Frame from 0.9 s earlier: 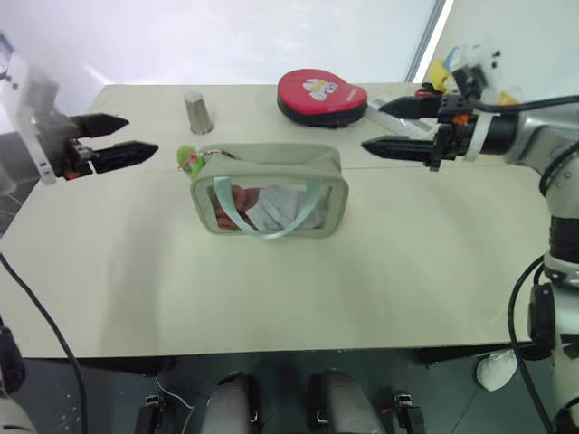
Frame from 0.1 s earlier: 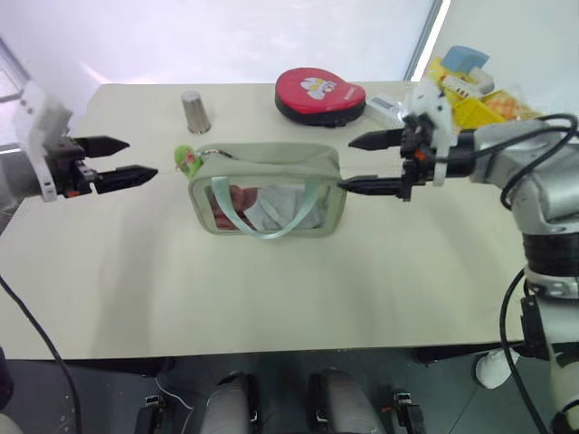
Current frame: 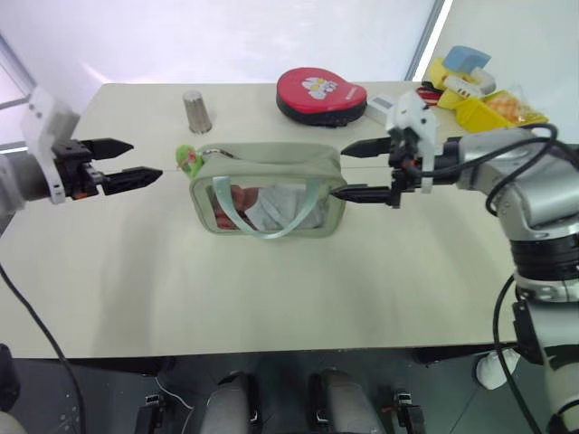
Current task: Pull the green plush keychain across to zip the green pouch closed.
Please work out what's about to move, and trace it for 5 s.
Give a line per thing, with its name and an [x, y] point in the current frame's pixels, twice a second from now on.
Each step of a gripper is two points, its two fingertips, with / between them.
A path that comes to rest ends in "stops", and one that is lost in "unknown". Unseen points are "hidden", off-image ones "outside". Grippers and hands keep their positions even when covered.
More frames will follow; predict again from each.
green plush keychain: [189, 161] [192, 162] [197, 162] [216, 146] [241, 144] [254, 146] [257, 145] [260, 145] [262, 145] [264, 145] [295, 159]
green zippered pouch: [269, 190] [272, 193] [275, 193] [278, 193] [276, 193] [276, 193] [278, 193] [280, 193] stops
left gripper: [134, 146]/[163, 172] [140, 149]/[172, 171] [185, 151]/[206, 169] [209, 139]/[215, 150] [217, 124]/[229, 144] [206, 124]/[224, 151] [209, 150]/[222, 167] [213, 176]/[221, 184] [214, 177]/[222, 185] stops
right gripper: [340, 152]/[329, 193] [329, 181]/[323, 191] [327, 183]/[321, 193] [324, 181]/[318, 192] [322, 180]/[316, 191] [321, 179]/[315, 192] [321, 175]/[315, 193] [321, 172]/[315, 194] [301, 148]/[291, 175] [273, 129]/[261, 147] [295, 148]/[288, 155]

